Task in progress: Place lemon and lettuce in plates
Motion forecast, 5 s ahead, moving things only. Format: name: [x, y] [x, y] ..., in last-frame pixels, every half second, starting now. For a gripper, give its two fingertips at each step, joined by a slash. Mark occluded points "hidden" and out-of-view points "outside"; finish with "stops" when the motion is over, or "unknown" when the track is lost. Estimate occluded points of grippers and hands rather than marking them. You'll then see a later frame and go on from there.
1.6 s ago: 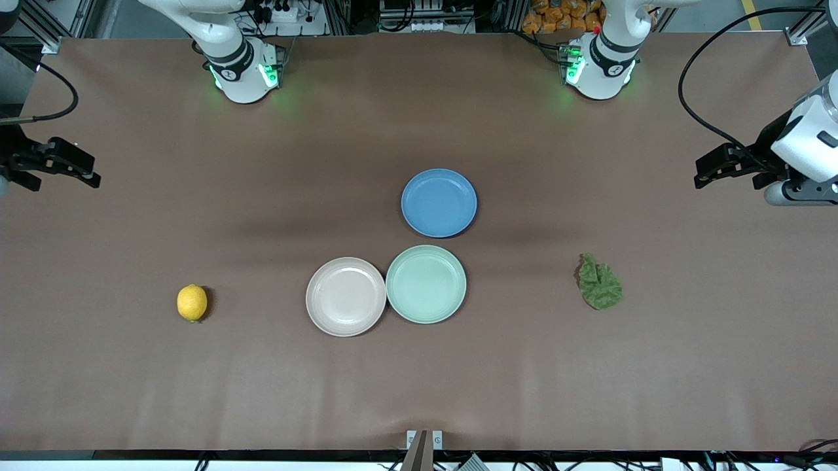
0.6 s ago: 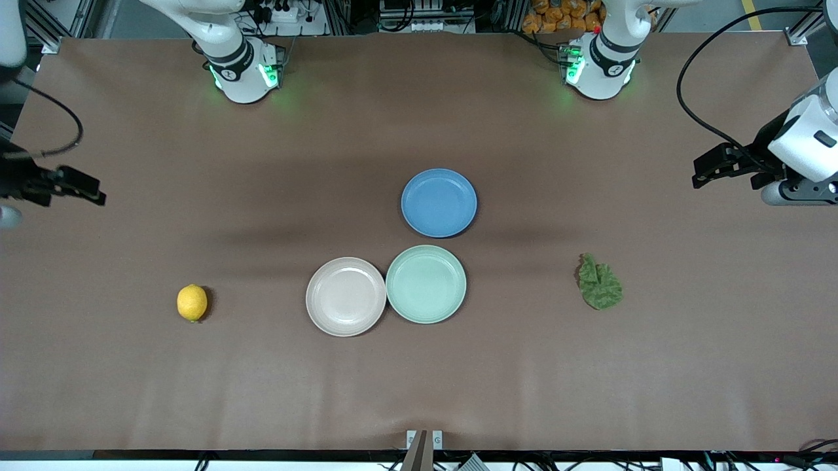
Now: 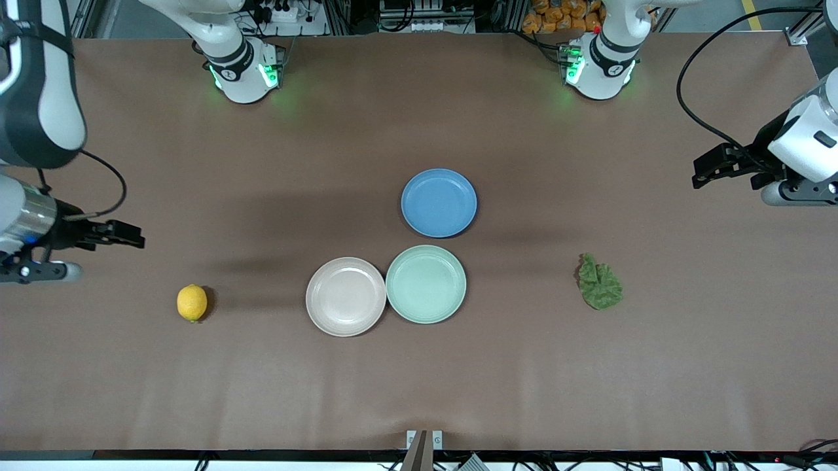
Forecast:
robot's left gripper: [696, 185]/[750, 185] [696, 185]/[749, 185] [697, 185]/[750, 185] [697, 187]/[750, 187] [694, 199]/[746, 199] [680, 227]/[730, 227] [653, 251]/[697, 251] [638, 264]/[678, 262] [613, 279]/[650, 278] [583, 285]/[619, 285] [582, 286]/[616, 286]
robot's right gripper: [97, 245]/[142, 243] [127, 270]/[170, 266] [145, 290]/[185, 280] [151, 304]/[190, 292] [154, 306]/[191, 295] [155, 304]/[192, 294] [159, 306]/[195, 297] [169, 308]/[203, 299] [179, 306]/[202, 300] [179, 306]/[202, 301] [194, 305]/[218, 302]

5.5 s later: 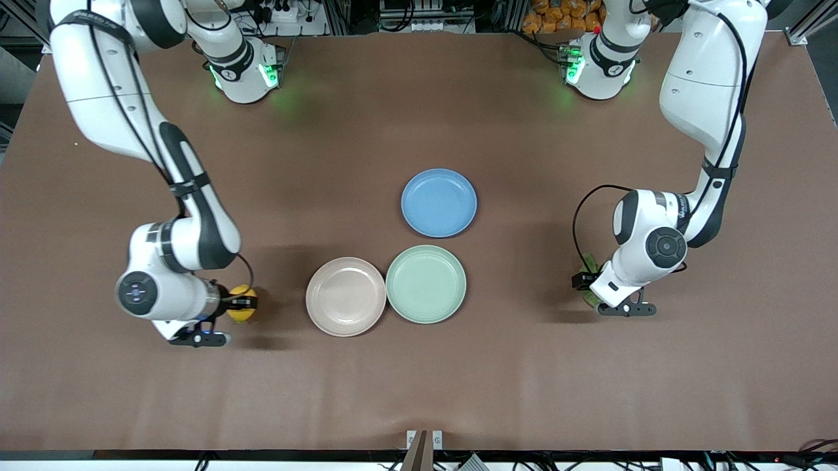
yellow lemon: [241, 304] [265, 302] [284, 303] [301, 306] [315, 308] [321, 311] [328, 315] [334, 317] [338, 317] stops
green lettuce leaf: [601, 283] [607, 287] [611, 292] [614, 294] [606, 294] [568, 289] [530, 283] [493, 280] [460, 281] [445, 283] [435, 287]
robot's left gripper: [579, 288]/[613, 288] [590, 293]/[608, 293] [599, 298]/[600, 298] [605, 300]/[605, 300] [599, 302]/[600, 302] [571, 300]/[572, 300] [522, 289]/[523, 289] [480, 286]/[481, 286] [448, 284]/[449, 284] [430, 292]/[431, 292] [427, 294]/[436, 294]
robot's right gripper: [230, 303]/[254, 304] [257, 299]/[281, 303] [271, 300]/[294, 306] [290, 302]/[313, 310] [303, 301]/[326, 311] [306, 300]/[328, 311] [309, 303]/[331, 314] [328, 310]/[348, 322] [330, 309]/[351, 321] [328, 303]/[358, 320] [311, 311]/[342, 327]

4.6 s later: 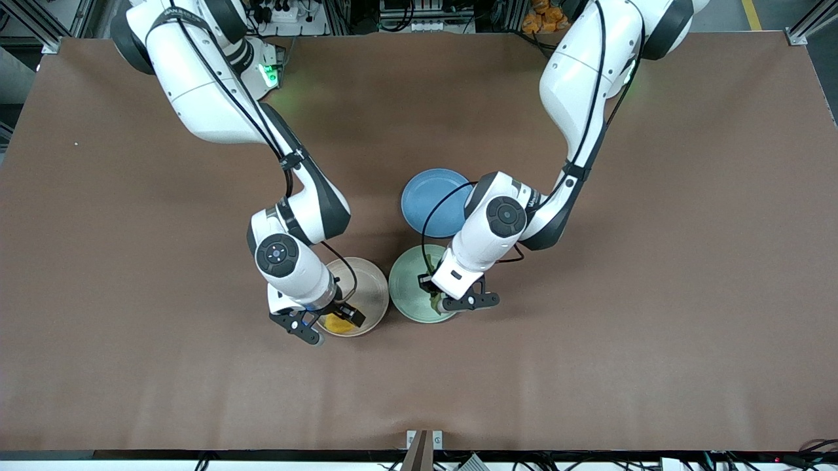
green lettuce leaf: [443, 284] [433, 288] [424, 293] stops
robot's left gripper: [431, 293]/[432, 293] [425, 295]/[439, 293] [416, 295]/[450, 291] [431, 293]/[465, 289] [461, 295]/[497, 294] [499, 300]/[536, 302] [530, 304]/[567, 305] [571, 308]/[608, 309] [583, 305]/[620, 307] [599, 303]/[638, 303] [622, 286]/[664, 286]
robot's right gripper: [327, 304]/[357, 321] [302, 313]/[333, 329] [250, 317]/[284, 328] [219, 310]/[255, 317] [205, 292]/[243, 297] [196, 276]/[235, 281] [166, 257]/[208, 261] [150, 247]/[194, 251] [134, 236]/[179, 240] [85, 214]/[135, 213] [63, 190]/[117, 188]

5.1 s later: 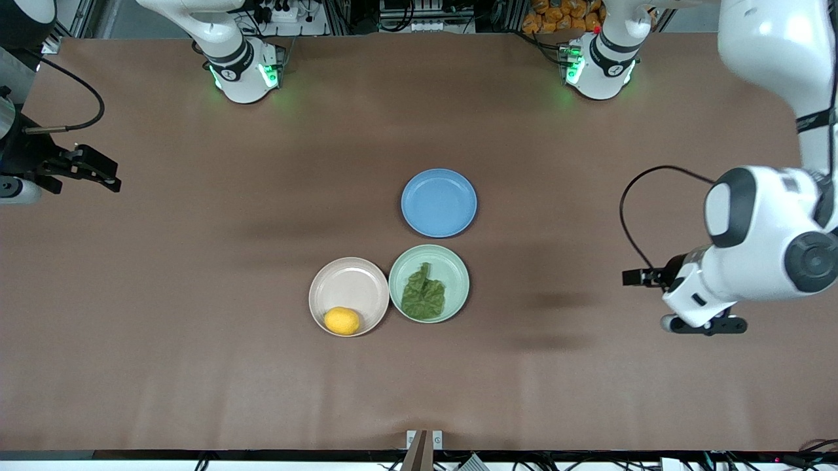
robot's left gripper: [627, 281]/[670, 281] [657, 257]/[702, 255] [672, 224]/[719, 224] [685, 202]/[735, 203] [695, 188]/[748, 189] [698, 185]/[751, 185] [701, 183]/[754, 183] [701, 183]/[754, 183] [701, 183]/[754, 183] stops

